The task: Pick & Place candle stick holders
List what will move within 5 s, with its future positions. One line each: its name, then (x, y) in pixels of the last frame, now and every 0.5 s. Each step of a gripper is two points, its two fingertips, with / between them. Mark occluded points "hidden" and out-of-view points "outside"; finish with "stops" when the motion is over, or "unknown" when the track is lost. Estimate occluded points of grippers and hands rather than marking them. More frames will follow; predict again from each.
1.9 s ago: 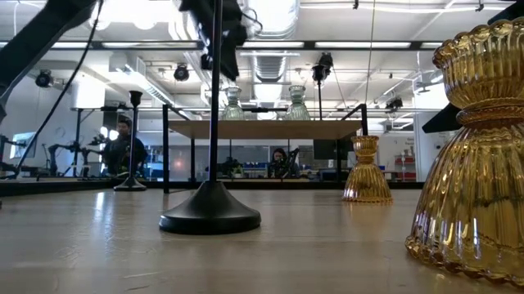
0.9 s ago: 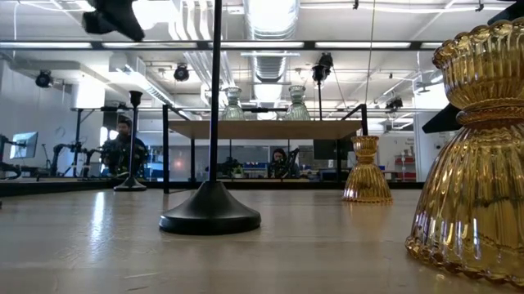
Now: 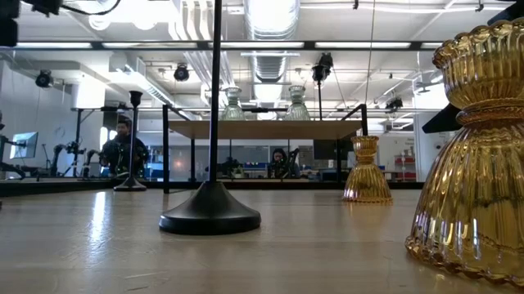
black metal candlestick holder: hidden hidden hidden hidden hidden hidden hidden hidden hidden (77, 47) (191, 33)
robot's left gripper: (2, 18)/(3, 11) outside outside outside outside outside outside outside outside outside outside

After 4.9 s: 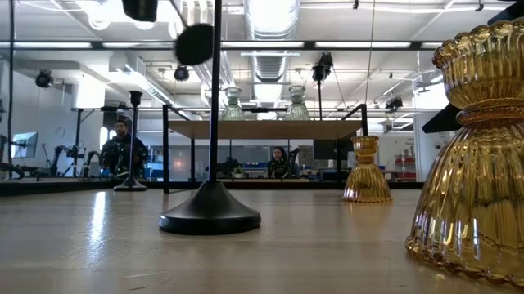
black metal candlestick holder: (185, 26) (206, 52) (205, 59) (205, 60) (205, 60) (206, 58) (212, 45) (219, 38) (226, 32) (231, 27) (228, 26)
robot's left gripper: outside (183, 19)/(183, 17) (183, 26)/(183, 24) (183, 26)/(183, 25) (183, 27)/(183, 25) (183, 26)/(183, 25) (183, 12)/(183, 11) outside outside outside outside
robot's right gripper: (423, 131)/(423, 131) (423, 131)/(423, 131) (423, 131)/(423, 131) (409, 51)/(409, 51) outside outside (249, 6)/(252, 13) (227, 2)/(234, 19) (219, 6)/(224, 22) (221, 15)/(221, 17) (221, 16)/(221, 17)

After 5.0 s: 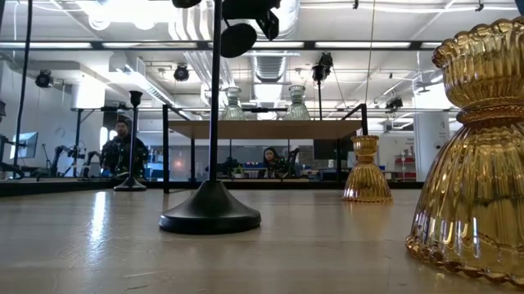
black metal candlestick holder: (228, 26) (252, 10) (269, 16) (278, 4) hidden hidden hidden hidden hidden (265, 10) (251, 29)
robot's left gripper: outside outside outside outside outside outside outside outside outside outside (244, 8)/(244, 7)
robot's right gripper: (221, 16)/(221, 17) outside (252, 1)/(252, 1) outside outside outside outside outside outside outside (367, 16)/(378, 21)

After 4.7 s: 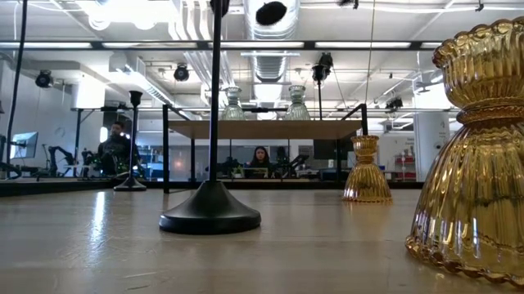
black metal candlestick holder: (265, 10) (242, 42) (219, 74) (215, 84) (215, 90) stops
robot's left gripper: outside (233, 33)/(234, 32) (221, 63)/(222, 63) (211, 74)/(212, 73) (211, 79)/(212, 78) (212, 83)/(213, 82) (213, 84)/(214, 84) (209, 88)/(216, 85) (200, 80)/(211, 75) (190, 56)/(199, 48) (153, 30)/(160, 19)
robot's right gripper: outside/(340, 7) (372, 24)/(383, 30) (369, 47)/(380, 53) (374, 52)/(385, 58) stops

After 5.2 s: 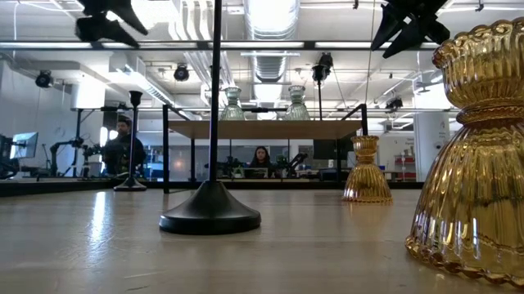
black metal candlestick holder: (132, 143) (132, 143) (132, 143) (132, 143) (133, 143) (133, 143) (136, 111) (154, 58) (184, 36) (195, 56) (195, 68)
robot's left gripper: (136, 37)/(143, 25) (106, 67)/(120, 60) (112, 105)/(128, 101) (125, 121)/(141, 118) (135, 123)/(150, 122) (130, 122)/(143, 121) (142, 108)/(143, 108) (154, 11)/(155, 11) (188, 4)/(188, 3) (202, 29)/(202, 29) (201, 51)/(201, 50)

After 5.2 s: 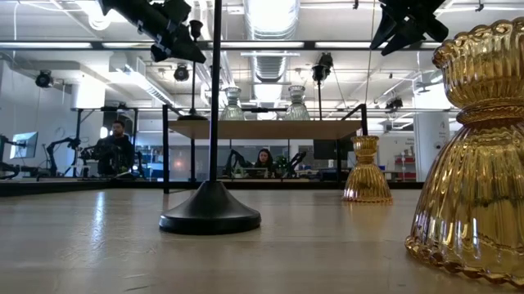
robot's left gripper: (199, 54)/(200, 53) (200, 55)/(200, 55) (198, 59)/(199, 58) (199, 59)/(201, 58) (194, 61)/(199, 57) (172, 35)/(177, 31) (140, 18)/(138, 1) (134, 18)/(134, 4) (134, 18)/(133, 6) (135, 24)/(134, 13) (130, 30)/(130, 19)
robot's right gripper: (372, 50)/(381, 55) (372, 50)/(381, 55) (372, 50)/(381, 55) (372, 50)/(381, 55) (372, 50)/(381, 55) (373, 50)/(380, 54) (360, 18)/(359, 27) outside/(340, 0) (294, 25)/(287, 44) (263, 19)/(251, 49) (233, 6)/(222, 32)

